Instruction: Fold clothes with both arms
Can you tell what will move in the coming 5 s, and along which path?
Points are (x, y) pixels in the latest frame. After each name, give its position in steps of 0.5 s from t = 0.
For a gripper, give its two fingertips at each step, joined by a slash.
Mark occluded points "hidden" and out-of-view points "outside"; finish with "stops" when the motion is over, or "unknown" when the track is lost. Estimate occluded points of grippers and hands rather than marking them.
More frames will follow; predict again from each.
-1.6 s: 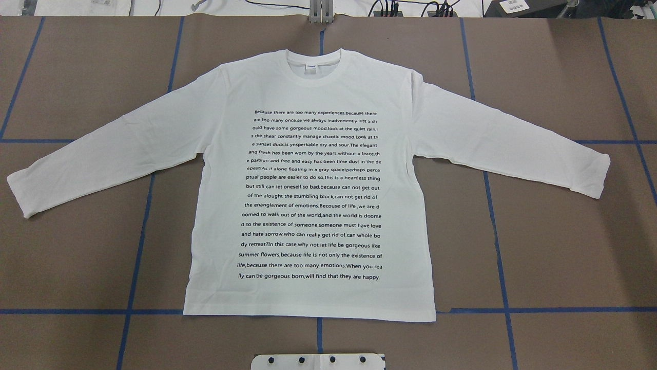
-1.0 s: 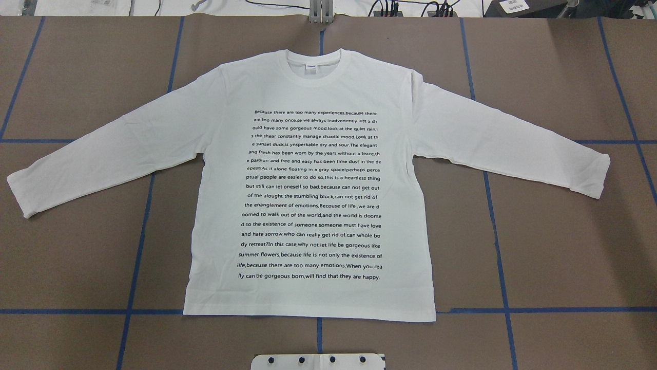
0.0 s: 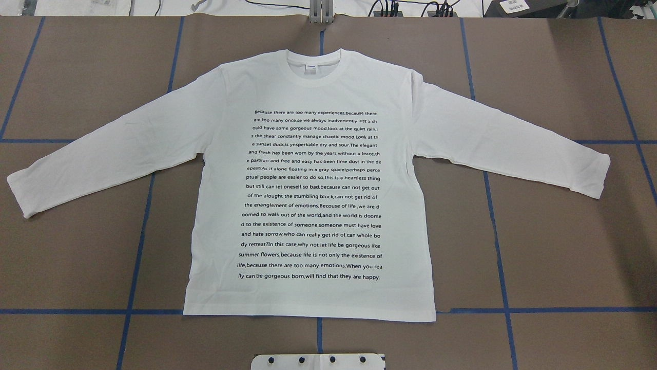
white long-sleeve printed shirt: (309, 179) (309, 179) (309, 179) (309, 179) (309, 179) (309, 179) (309, 179) (308, 178) (305, 178) (299, 177) (292, 180)
robot's right gripper: outside (637, 152)/outside (615, 169)/(646, 169) (600, 181)/(630, 179) (588, 183)/(616, 180) (584, 185)/(606, 183) (582, 180)/(588, 179) (590, 157)/(591, 157) (546, 98)/(547, 97) (433, 69)/(434, 69) (322, 54)/(323, 54)

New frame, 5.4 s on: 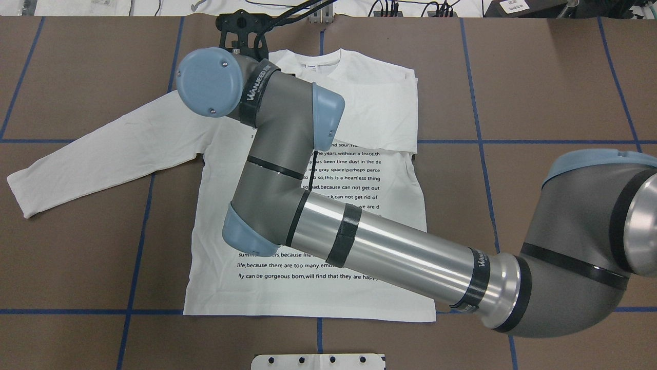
robot's left gripper: outside outside outside outside outside outside outside/(15, 195) outside/(28, 208) (9, 200)/(36, 216) (14, 200)/(40, 215) (17, 202)/(41, 215)
robot's right gripper: (271, 80)/(273, 80) (239, 95)/(241, 95) (218, 103)/(242, 104) (265, 70)/(308, 74) (416, 54)/(461, 46) (557, 84)/(598, 69) (592, 100)/(634, 85) (595, 102)/(636, 86) stops

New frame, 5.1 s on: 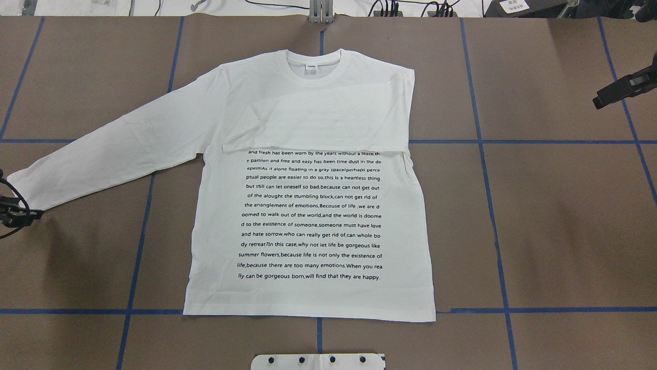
white long-sleeve printed shirt: (285, 183) (285, 183) (285, 183) (286, 183) (289, 182) (294, 181) (303, 184) (309, 187) stops
robot's left gripper: (18, 202)/(40, 215) (25, 206)/(38, 213) (30, 209)/(32, 210) (35, 206)/(35, 206) (45, 148)/(45, 148) (107, 58)/(108, 58) (224, 43)/(224, 43) (335, 83)/(336, 83) (376, 145)/(380, 146) (320, 133)/(356, 142) (213, 83)/(250, 104)
robot's right gripper: (596, 104)/(638, 89) (596, 104)/(638, 89) (596, 104)/(637, 89) (595, 103)/(637, 88) (594, 103)/(636, 88) (594, 103)/(636, 88) (594, 103)/(636, 89) (595, 104)/(637, 90) (595, 104)/(638, 91) (552, 99)/(594, 89) (438, 113)/(481, 108)

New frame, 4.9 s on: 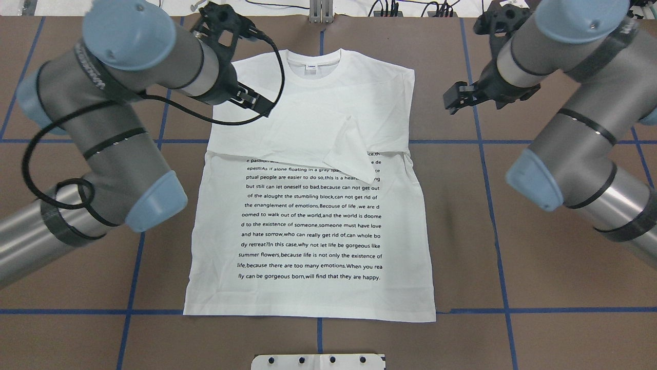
robot's left gripper: (226, 89)/(264, 109) (121, 51)/(153, 82) (101, 50)/(131, 82) (98, 53)/(129, 84) (96, 54)/(127, 86) (96, 54)/(127, 86) (96, 55)/(127, 86) (98, 56)/(130, 85) (98, 56)/(131, 86) (98, 61)/(131, 90) (114, 114)/(152, 133)
robot's right gripper: (451, 110)/(493, 105) (355, 127)/(396, 125) (319, 136)/(356, 134) (315, 144)/(349, 142) (317, 155)/(339, 153) (324, 158)/(337, 156) (334, 152)/(334, 152) (376, 143)/(377, 143) (402, 141)/(403, 140) (383, 136)/(411, 130) (387, 169)/(432, 169)

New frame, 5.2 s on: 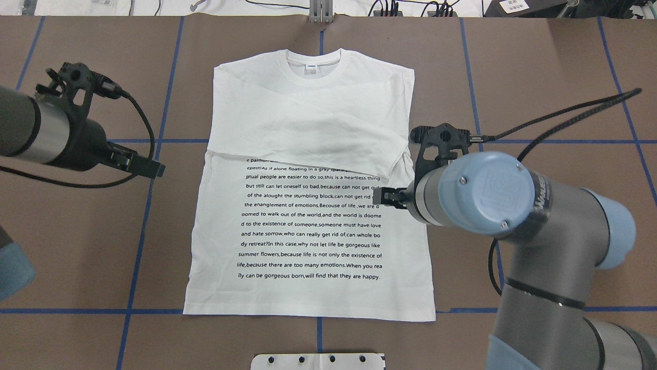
robot's left gripper: (123, 152)/(162, 168) (156, 241)/(196, 248) (168, 287)/(207, 291) (178, 298)/(202, 301) (180, 303)/(202, 305) (184, 307)/(201, 309) (196, 308)/(196, 308) (200, 307)/(200, 307) stops
robot's right gripper: (387, 198)/(433, 201) (403, 262)/(450, 267) (405, 275)/(452, 278) (405, 275)/(452, 278) (406, 275)/(453, 278) (407, 275)/(454, 278) (417, 280)/(463, 283) (416, 288)/(453, 291) (417, 303)/(441, 306) (418, 308)/(441, 310) (427, 308)/(428, 308)

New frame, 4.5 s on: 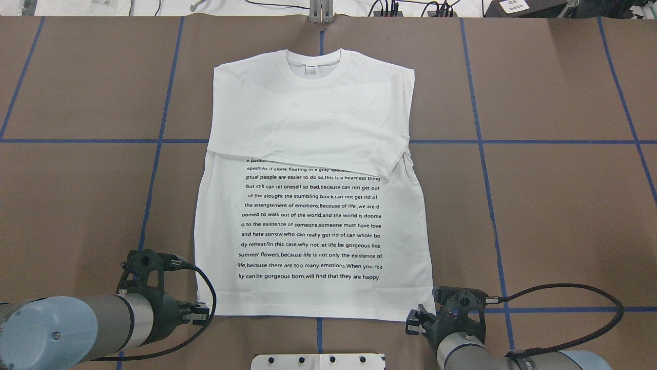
white long-sleeve printed shirt: (312, 189) (312, 189) (315, 199) (314, 207) (311, 206) (308, 176) (308, 169) stops
robot's left gripper: (203, 307)/(203, 307) (203, 307)/(203, 307) (199, 312)/(200, 312) (154, 337)/(155, 337) (169, 235)/(170, 235) (159, 131)/(159, 131) (192, 94)/(193, 94) (201, 89)/(201, 89) (199, 95)/(199, 95) (187, 100)/(210, 105) (179, 163)/(215, 169)
robot's right gripper: (418, 308)/(441, 310) (427, 308)/(428, 308) (437, 308)/(439, 309) (482, 312)/(483, 312) (477, 227)/(479, 227) (441, 154)/(442, 154) (410, 114)/(411, 114) (405, 90)/(406, 90) (411, 91)/(413, 91) (402, 87)/(427, 86) (408, 92)/(449, 90)

